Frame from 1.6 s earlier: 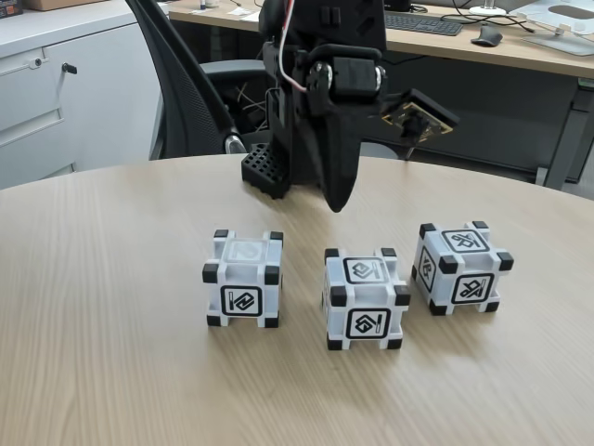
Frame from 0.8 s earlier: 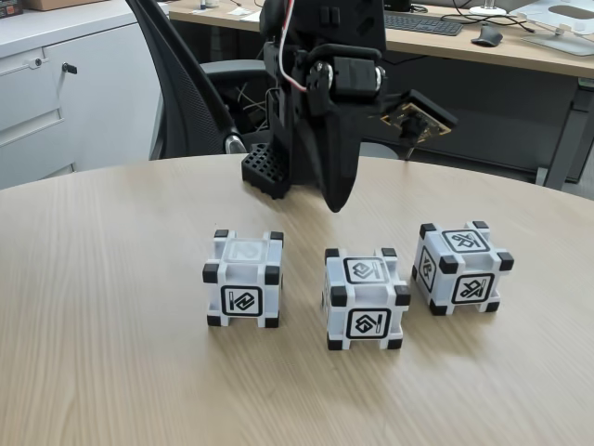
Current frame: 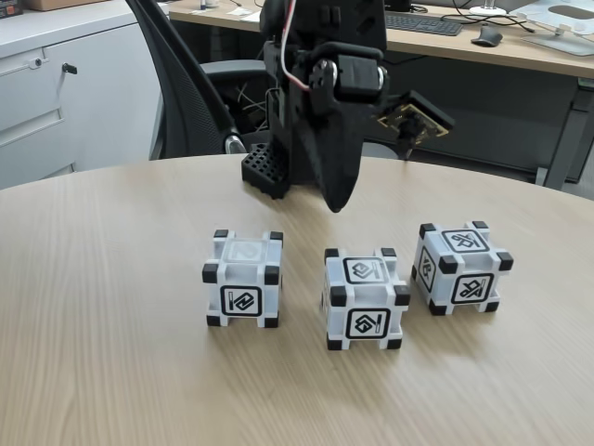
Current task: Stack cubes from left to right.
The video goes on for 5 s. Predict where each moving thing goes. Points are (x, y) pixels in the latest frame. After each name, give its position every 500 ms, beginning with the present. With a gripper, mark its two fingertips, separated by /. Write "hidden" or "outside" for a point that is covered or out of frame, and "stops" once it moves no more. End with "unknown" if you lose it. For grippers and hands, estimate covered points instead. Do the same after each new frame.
white cube with crossed symbol: (461, 268) (461, 268) (461, 268) (461, 268) (461, 268) (461, 268) (461, 268) (461, 268) (461, 268) (461, 268) (479, 258)
gripper: (339, 216)/(339, 216) (350, 217)/(350, 217) (382, 187)/(382, 187) (365, 237)/(365, 237) (358, 227)/(358, 227) (384, 224)/(384, 224) (462, 202)/(510, 230) (446, 210)/(510, 264) (414, 232)/(456, 309) (425, 248)/(454, 306) (427, 249)/(448, 289)

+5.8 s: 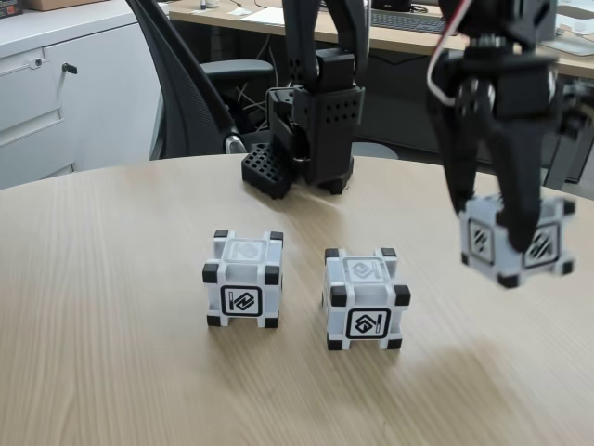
white cube with crossed symbol: (515, 238) (513, 182) (420, 186) (326, 189) (271, 190) (273, 188) (229, 181) (230, 181) (233, 196) (235, 210) (234, 217)
gripper: (469, 229)/(506, 257) (462, 186)/(505, 192) (310, 198)/(314, 205) (227, 190)/(205, 196) (252, 173)/(236, 195) (251, 173)/(239, 195) (213, 165)/(190, 186) (214, 166)/(190, 186) (220, 188)/(198, 220) (220, 189)/(200, 222) (219, 184)/(187, 241)

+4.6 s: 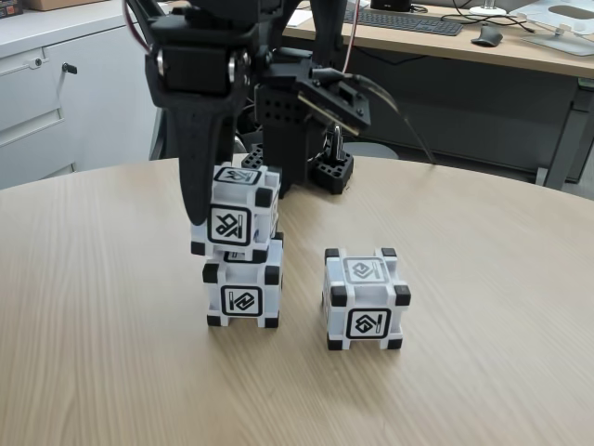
white cube with diamond symbol: (365, 297) (365, 297) (365, 297) (365, 297) (365, 297) (365, 297) (362, 287) (366, 257) (384, 209) (357, 160) (268, 144)
gripper: (220, 189)/(198, 225) (221, 184)/(189, 242) (309, 194)/(321, 260) (351, 193)/(375, 259) (361, 202)/(390, 271) (362, 239)/(389, 323) (351, 257)/(367, 347) (351, 266)/(357, 313) (369, 233)/(384, 269) (356, 180)/(372, 190) (266, 177)/(261, 186)

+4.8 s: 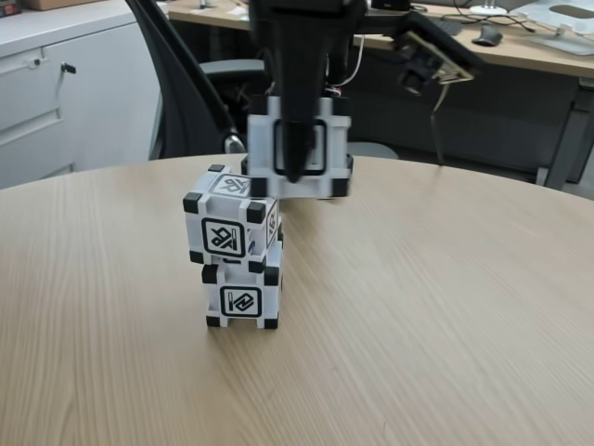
white cube with diamond symbol: (299, 146) (223, 140) (228, 143) (235, 139) (238, 136) (238, 136) (238, 136) (239, 138) (245, 150) (242, 163) (239, 163)
gripper: (293, 179)/(294, 188) (231, 172)/(214, 181) (233, 173)/(207, 180) (247, 162)/(224, 178) (251, 155)/(229, 173) (250, 156)/(229, 173) (251, 156)/(227, 173) (250, 156)/(230, 173) (254, 153)/(231, 180) (253, 149)/(227, 182) (253, 145)/(224, 183)

